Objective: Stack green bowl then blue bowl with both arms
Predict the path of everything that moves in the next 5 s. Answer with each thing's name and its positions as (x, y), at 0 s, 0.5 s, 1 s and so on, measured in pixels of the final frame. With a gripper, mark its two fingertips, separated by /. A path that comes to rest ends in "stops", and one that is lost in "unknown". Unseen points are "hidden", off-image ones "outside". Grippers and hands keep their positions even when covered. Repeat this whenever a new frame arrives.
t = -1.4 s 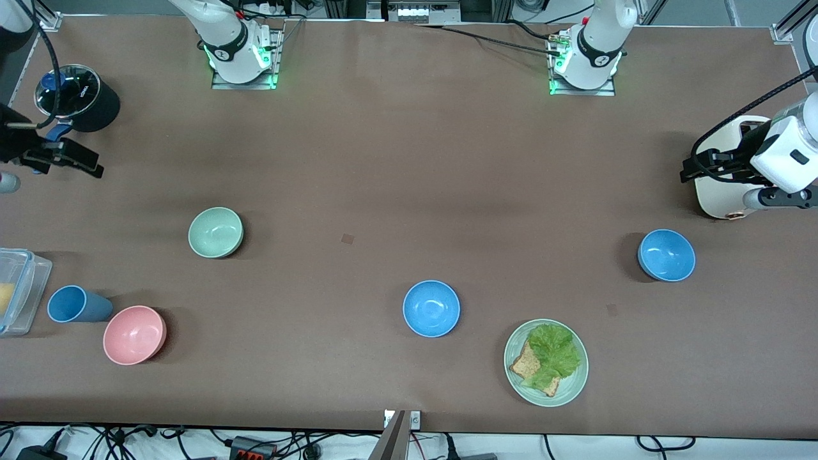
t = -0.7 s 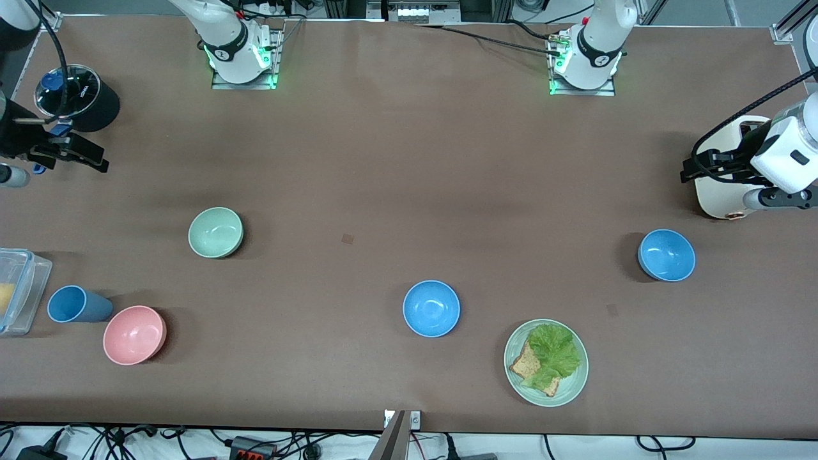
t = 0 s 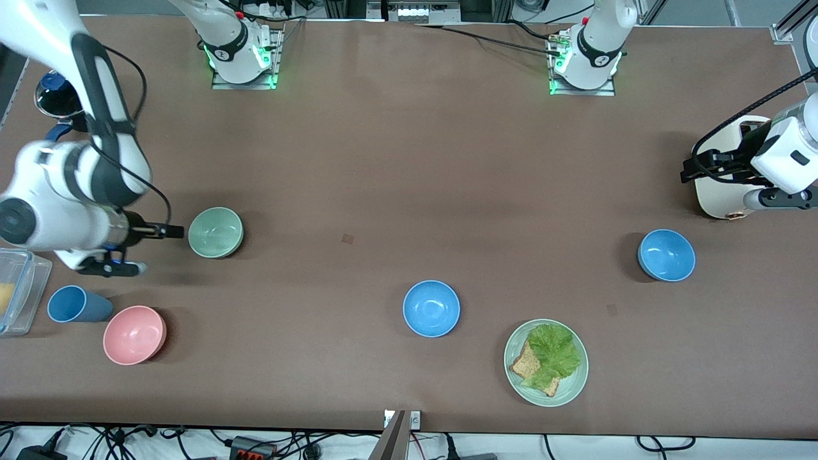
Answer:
green bowl: (215, 233) (223, 231) (230, 229) (258, 227) (344, 201) (392, 189) (401, 192) stops
robot's left gripper: (684, 178)/(731, 178) (684, 178)/(731, 178) (684, 178)/(731, 178) (684, 178)/(731, 178) (684, 180)/(731, 179) (681, 189)/(726, 187) (678, 223)/(719, 226) (671, 238)/(706, 243) (672, 245)/(705, 253) (675, 249)/(700, 255) (682, 252)/(686, 253)
robot's right gripper: (143, 230)/(179, 232) (168, 232)/(200, 234) (195, 229)/(201, 229) (233, 229)/(234, 229) (326, 204)/(327, 204) (367, 191)/(368, 191) (376, 196)/(377, 196) (374, 205)/(389, 203) (281, 217)/(322, 221) (167, 235)/(209, 245) (97, 231)/(142, 239)

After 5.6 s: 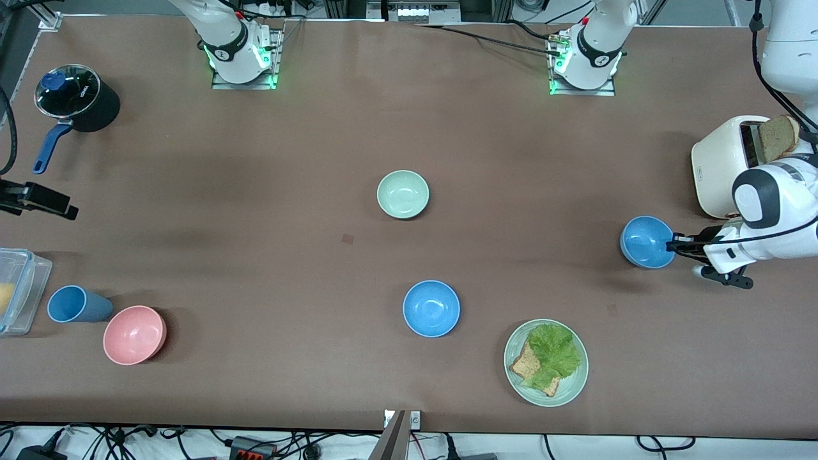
blue bowl: (648, 241) (592, 232) (514, 219) (454, 210) (426, 202) (414, 197) (411, 196) (407, 194) stops
robot's left gripper: (668, 248)/(670, 248) (635, 232)/(636, 232) (542, 211)/(543, 211) (468, 197)/(469, 196) (440, 187)/(441, 186) (429, 181)/(430, 180) (428, 183)/(429, 182) (423, 178)/(425, 177) (424, 178)/(425, 177) (426, 186)/(431, 181) (446, 198)/(452, 192)
robot's right gripper: (24, 209)/(74, 214) (37, 188)/(87, 191) (56, 175)/(104, 178) (52, 173)/(101, 175) (54, 170)/(102, 172) stops

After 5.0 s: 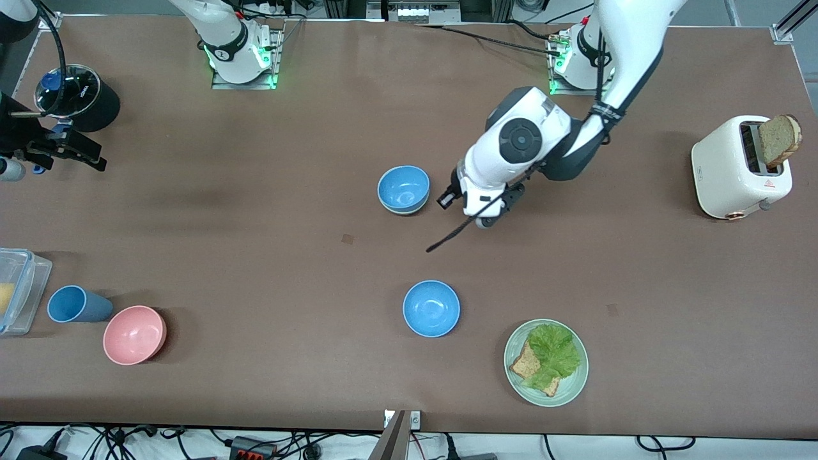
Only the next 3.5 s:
robot's left gripper: (445, 197)/(451, 191) (489, 217)/(498, 210) (539, 234)/(555, 228) (614, 250)/(634, 249) (672, 226)/(695, 227) (667, 197)/(706, 196) (666, 194)/(713, 192) (676, 178)/(725, 176)

